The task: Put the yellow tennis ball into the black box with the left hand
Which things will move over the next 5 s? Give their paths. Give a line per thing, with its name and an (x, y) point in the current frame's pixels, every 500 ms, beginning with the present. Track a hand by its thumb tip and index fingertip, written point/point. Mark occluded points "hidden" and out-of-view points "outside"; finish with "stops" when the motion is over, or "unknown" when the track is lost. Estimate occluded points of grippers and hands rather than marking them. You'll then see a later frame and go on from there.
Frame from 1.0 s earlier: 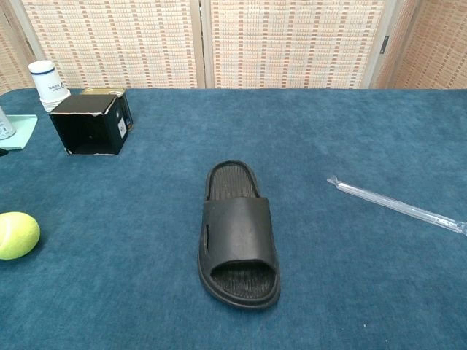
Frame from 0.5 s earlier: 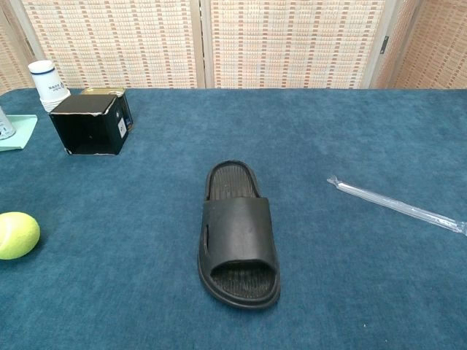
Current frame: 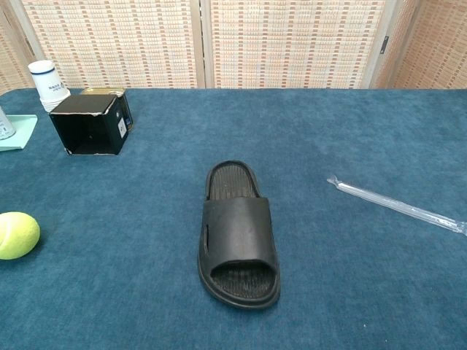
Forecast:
yellow tennis ball: (14, 236) (14, 236) (14, 236) (14, 236) (16, 233) (29, 222) (41, 206) (59, 181) (76, 154) (88, 135) (90, 131)
silver and black left robot hand: outside outside outside outside (27, 266)/(10, 269) (37, 248)/(19, 251) (56, 233)/(38, 235) (75, 204)/(59, 206) (96, 182)/(81, 183) (110, 166)/(107, 145) (114, 170)/(117, 134)

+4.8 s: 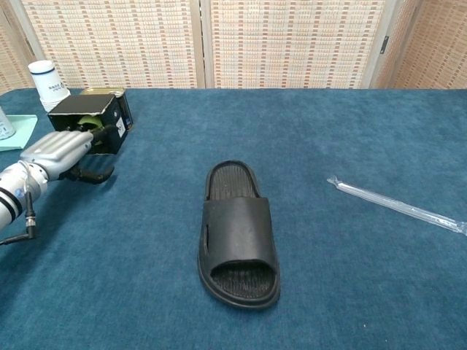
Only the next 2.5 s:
silver and black left robot hand: (114, 167)/(117, 130) (114, 175)/(117, 140) (109, 176)/(112, 144) (108, 181)/(113, 149) (95, 188)/(102, 156) outside

